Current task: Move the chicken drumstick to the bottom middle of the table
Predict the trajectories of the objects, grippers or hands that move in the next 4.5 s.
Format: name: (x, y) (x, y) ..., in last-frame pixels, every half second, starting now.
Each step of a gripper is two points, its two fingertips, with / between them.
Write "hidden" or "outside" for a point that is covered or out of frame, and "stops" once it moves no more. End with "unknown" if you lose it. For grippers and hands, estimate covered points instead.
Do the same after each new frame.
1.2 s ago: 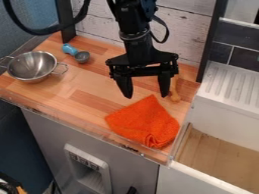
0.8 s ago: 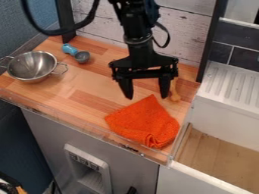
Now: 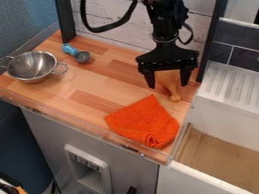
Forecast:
tan toy chicken drumstick: (170, 80) (170, 80) (170, 79) (163, 68) (131, 59) (98, 68) (77, 86) (76, 94) (77, 98) (77, 98)
black robot gripper: (153, 88)/(184, 85) (156, 89)/(185, 88) (163, 91)/(180, 91) (158, 82)/(171, 81) (127, 74)/(142, 71) (94, 85)/(110, 80) (74, 103)/(89, 98) (72, 111)/(90, 104) (72, 116)/(97, 106) (68, 97)/(100, 86)

